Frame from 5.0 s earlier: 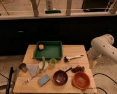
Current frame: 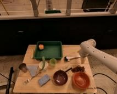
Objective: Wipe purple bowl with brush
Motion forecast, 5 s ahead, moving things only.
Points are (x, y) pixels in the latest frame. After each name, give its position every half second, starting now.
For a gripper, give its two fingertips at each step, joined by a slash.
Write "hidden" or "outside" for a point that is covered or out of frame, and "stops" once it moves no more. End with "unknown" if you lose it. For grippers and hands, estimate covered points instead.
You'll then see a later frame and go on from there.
white dish brush with black bristles: (72, 58) (72, 58) (72, 58) (72, 58) (72, 58) (72, 58) (72, 58) (72, 57) (73, 57) (73, 56) (73, 55)
robot's right gripper: (82, 64)/(78, 53) (82, 64)/(79, 54) (82, 65)/(79, 55) (82, 65)/(79, 56) (81, 65)/(77, 55) (80, 64)/(76, 54) (79, 63)/(75, 56) (77, 60)/(76, 58) (77, 59)/(76, 59) (78, 58)/(77, 57) (77, 55)/(77, 54)

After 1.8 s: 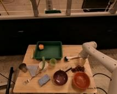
white dish brush with black bristles: (72, 58) (72, 58) (72, 58) (72, 58) (73, 57) (73, 56) (73, 55) (73, 56) (73, 58) (73, 59) (73, 61)
robot's right gripper: (82, 65)/(79, 56) (81, 64)/(76, 54) (80, 63)/(75, 55) (77, 61)/(76, 58) (77, 59)/(76, 59) (77, 59)/(77, 58) (78, 56)/(77, 56) (79, 56)/(79, 55) (80, 55)/(79, 54) (81, 55)/(80, 55) (82, 56)/(81, 56)

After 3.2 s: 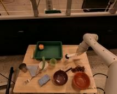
white dish brush with black bristles: (73, 55) (73, 57) (73, 58) (73, 60) (73, 61) (73, 63) (73, 64) (73, 66) (73, 67) (73, 69) (73, 70)
robot's right gripper: (77, 55)/(77, 54) (80, 55)/(80, 55) (81, 55)/(80, 54) (81, 56)/(81, 55) (82, 57)/(82, 56) (83, 58)/(82, 57) (83, 60)/(83, 59) (84, 61)/(83, 61) (83, 64)/(82, 63) (81, 66)/(81, 65) (79, 68)/(79, 67)

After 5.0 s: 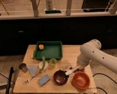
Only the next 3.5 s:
white dish brush with black bristles: (73, 70) (72, 71) (72, 71) (71, 72) (70, 72) (69, 73) (68, 74) (67, 74)
robot's right gripper: (79, 68)/(79, 67) (76, 70)/(76, 69) (73, 72)/(72, 71) (72, 73)/(71, 72) (71, 73)/(70, 73) stops

